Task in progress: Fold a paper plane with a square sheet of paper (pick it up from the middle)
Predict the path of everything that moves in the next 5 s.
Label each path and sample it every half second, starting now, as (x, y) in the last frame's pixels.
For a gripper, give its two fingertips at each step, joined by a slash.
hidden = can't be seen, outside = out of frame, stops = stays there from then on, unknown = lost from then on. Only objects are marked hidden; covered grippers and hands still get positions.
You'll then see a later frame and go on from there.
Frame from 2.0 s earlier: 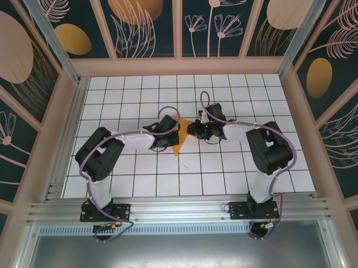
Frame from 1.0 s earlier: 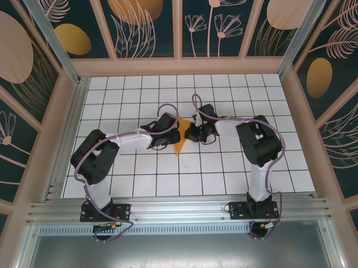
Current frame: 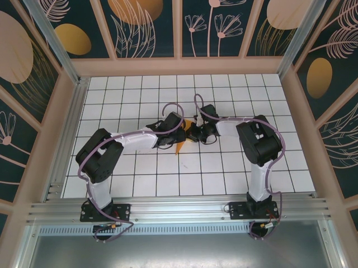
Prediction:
robot's right gripper: (185, 138)/(186, 138) (185, 138)/(186, 138) (185, 138)/(186, 138) (186, 138)/(186, 138) (186, 138)/(186, 138) (188, 136)/(190, 137) (187, 128)/(191, 130) (185, 130)/(188, 131) (185, 130)/(187, 131) (187, 131)/(187, 131) (190, 131)/(190, 131)

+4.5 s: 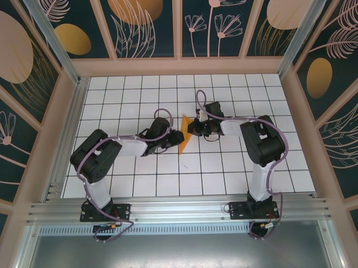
robot's left gripper: (180, 139)/(183, 137) (181, 139)/(184, 138) (184, 139)/(187, 138) (185, 140)/(187, 139) (186, 140)/(189, 139) (187, 141)/(189, 140) (187, 143)/(190, 142) (189, 144)/(192, 143) (183, 139)/(186, 138) (184, 133)/(186, 133) (183, 128)/(183, 128)

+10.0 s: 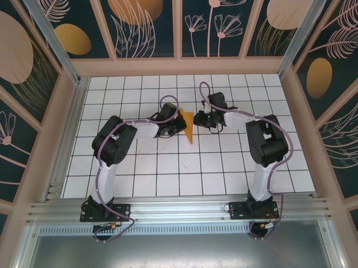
robot's right gripper: (194, 122)/(197, 123) (188, 129)/(189, 129) (188, 138)/(188, 139) (192, 147)/(192, 147) (187, 142)/(188, 142) (189, 145)/(190, 145) (194, 141)/(194, 141) (188, 139)/(189, 139) (191, 140)/(191, 140) stops

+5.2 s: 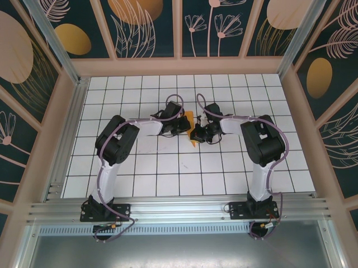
orange folded paper: (187, 122) (187, 122) (187, 122) (188, 122) (188, 123) (189, 123) (190, 123) (190, 123) (184, 128) (177, 133) (176, 133)
robot's left gripper: (187, 127)/(188, 127) (184, 118)/(185, 118) (170, 106)/(171, 106) (158, 105)/(161, 104) (172, 117)/(185, 115) (187, 118)/(195, 118) (188, 120)/(189, 120) (187, 121)/(187, 121) (176, 127)/(176, 127) (168, 131)/(168, 131) (167, 132)/(168, 132)
robot's right gripper: (191, 140)/(191, 140) (191, 139)/(191, 139) (191, 139)/(191, 139) (188, 126)/(195, 129) (208, 116)/(221, 123) (219, 121)/(232, 130) (219, 121)/(232, 130) (217, 121)/(229, 129) (208, 122)/(220, 130) (189, 125)/(198, 129) (179, 128)/(187, 129)

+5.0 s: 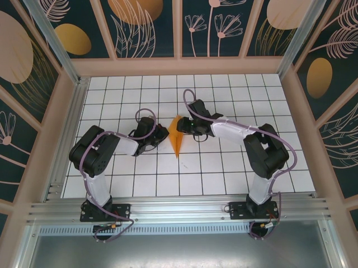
orange folded paper: (176, 133) (177, 133) (176, 134) (175, 134) (175, 134) (175, 135) (175, 135) (180, 131) (186, 122) (186, 114) (186, 112)
robot's left gripper: (167, 132)/(168, 132) (167, 133)/(167, 133) (166, 134)/(167, 134) (167, 134)/(167, 133) (167, 133)/(167, 133) (167, 134)/(167, 134) (167, 134)/(167, 134) (165, 134)/(168, 132) (139, 125)/(147, 117) (137, 139)/(146, 131) (137, 138)/(146, 130)
robot's right gripper: (179, 127)/(187, 129) (185, 129)/(187, 129) (188, 134)/(188, 134) (186, 129)/(194, 131) (174, 138)/(183, 139) (173, 140)/(181, 140) (176, 140)/(181, 141) (179, 139)/(179, 139) (191, 117)/(192, 117) (187, 117)/(189, 117) (186, 118)/(187, 118)

